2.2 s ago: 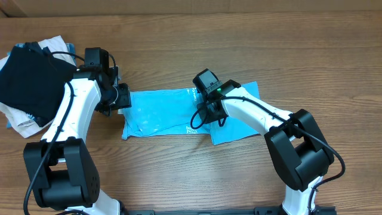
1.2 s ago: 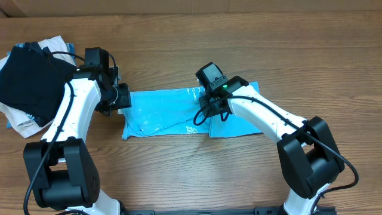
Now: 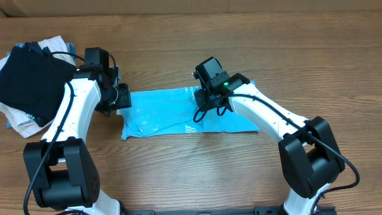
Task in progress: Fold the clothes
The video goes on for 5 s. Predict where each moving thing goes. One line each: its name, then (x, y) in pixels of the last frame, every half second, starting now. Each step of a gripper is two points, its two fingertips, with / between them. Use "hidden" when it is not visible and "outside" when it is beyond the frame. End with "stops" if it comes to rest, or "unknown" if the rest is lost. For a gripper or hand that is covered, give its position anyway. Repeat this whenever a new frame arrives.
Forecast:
light blue T-shirt: (192, 110) (192, 110) (192, 110) (192, 110) (192, 110) (192, 110) (183, 108) (163, 103) (154, 101) (170, 106) (173, 107)
robot's left gripper: (116, 107)/(129, 103) (116, 108)/(130, 105) (116, 109)/(130, 106) (115, 110)/(130, 107) (113, 113)/(132, 109) (119, 118)/(137, 114) (133, 116)/(135, 115) (113, 104)/(114, 104) (116, 73)/(116, 73) (172, 95)/(173, 95) (182, 97)/(183, 97)
robot's right gripper: (203, 101)/(206, 99) (205, 105)/(215, 102) (200, 101)/(208, 98) (195, 100)/(212, 93) (198, 81)/(222, 71) (202, 87)/(227, 77) (205, 89)/(227, 81) (231, 76)/(254, 74) (248, 74)/(271, 74) stops

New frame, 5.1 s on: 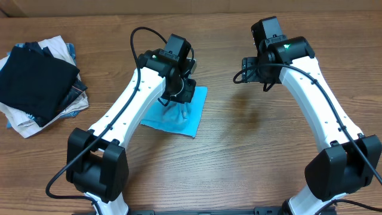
light blue T-shirt: (173, 107) (174, 107) (174, 107) (174, 107) (171, 121) (166, 128) (166, 128) (166, 128) (174, 124) (178, 122) (178, 121)
robot's left gripper: (184, 97)/(186, 97) (185, 98)/(206, 104) (146, 80)/(162, 81) (146, 74)/(157, 75) (141, 118)/(145, 118) (137, 131)/(142, 131) (137, 130)/(143, 130) (138, 130)/(142, 130) (150, 137)/(151, 137) (153, 124)/(159, 123) (158, 101)/(164, 100)
robot's right gripper: (247, 76)/(270, 77) (247, 76)/(270, 77) (232, 81)/(252, 81) (200, 107)/(210, 107) (187, 128)/(197, 128) (203, 135)/(216, 136) (201, 139)/(215, 133) (199, 132)/(203, 129) (208, 107)/(215, 102) (212, 114)/(224, 108) (194, 122)/(207, 121)

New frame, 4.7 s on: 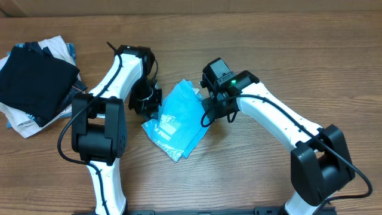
light blue T-shirt: (178, 121) (178, 121) (178, 121) (178, 121) (178, 121) (180, 122) (186, 121) stops
robot's left gripper: (151, 119)/(157, 118) (163, 98)/(171, 98) (163, 97)/(170, 98) (163, 103)/(170, 104) (165, 108)/(170, 108) (165, 109)/(166, 109) (165, 113)/(165, 113) (156, 110)/(161, 109) (158, 123)/(163, 122) (161, 130)/(161, 130) (160, 131)/(160, 131)
robot's right gripper: (207, 115)/(220, 110) (192, 126)/(205, 126) (192, 133)/(202, 135) (191, 132)/(199, 133) (190, 137)/(194, 138) (204, 143)/(205, 143) (214, 140)/(216, 141) (215, 140)/(217, 141) (216, 140)/(218, 141) (216, 140)/(218, 141) (204, 140)/(209, 141)

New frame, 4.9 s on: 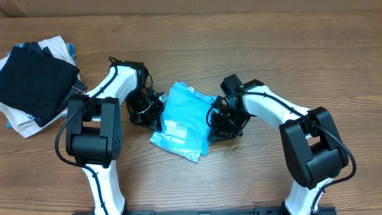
light blue T-shirt: (185, 121) (185, 121) (185, 121) (184, 122) (184, 123) (187, 124) (187, 124) (187, 124) (179, 119) (136, 87) (87, 64)
robot's left gripper: (160, 131)/(160, 131) (160, 131)/(160, 131) (160, 131)/(160, 131) (153, 134)/(153, 134) (152, 140)/(152, 140) (138, 118)/(160, 113) (153, 102)/(173, 100) (171, 103)/(174, 103) (168, 100)/(168, 100) (132, 65)/(132, 65) (66, 41)/(66, 41)
robot's right gripper: (209, 141)/(212, 141) (200, 142)/(205, 143) (198, 144)/(204, 145) (206, 146)/(206, 146) (210, 148)/(211, 148) (213, 148)/(214, 148) (213, 148)/(214, 148) (213, 148)/(214, 148) (213, 146)/(215, 147) (225, 113)/(231, 114) (229, 113)/(235, 114)

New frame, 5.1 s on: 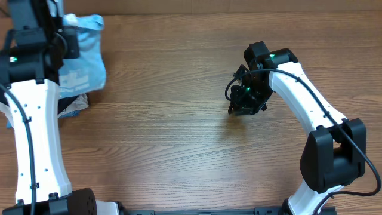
light blue T-shirt: (76, 60) (50, 66) (42, 73) (37, 78) stops
robot's left gripper: (55, 39)/(55, 39) (13, 45)/(13, 45) outside outside outside/(8, 61) (71, 45)/(102, 39) (106, 67)/(133, 66) (95, 95)/(132, 101) (84, 121)/(124, 124) stops
robot's right gripper: (230, 113)/(236, 114) (230, 114)/(236, 114) (230, 114)/(236, 115) (230, 114)/(236, 114) (227, 111)/(237, 113) (215, 83)/(239, 84) (233, 74)/(259, 74) (253, 76)/(284, 75) (274, 110)/(309, 109) (272, 113)/(307, 112) (292, 120)/(330, 121)

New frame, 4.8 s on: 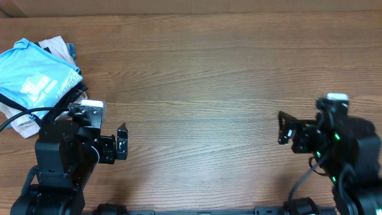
robot's left gripper: (84, 122)/(124, 125) (84, 122)/(124, 126) (84, 123)/(124, 126) (84, 123)/(124, 126) (84, 123)/(124, 126) (82, 139)/(122, 142) (94, 137)/(129, 139) (101, 123)/(134, 125) (103, 126)/(135, 127) stops
robot's right gripper: (280, 115)/(316, 115) (289, 126)/(326, 126) (277, 119)/(309, 119) stops

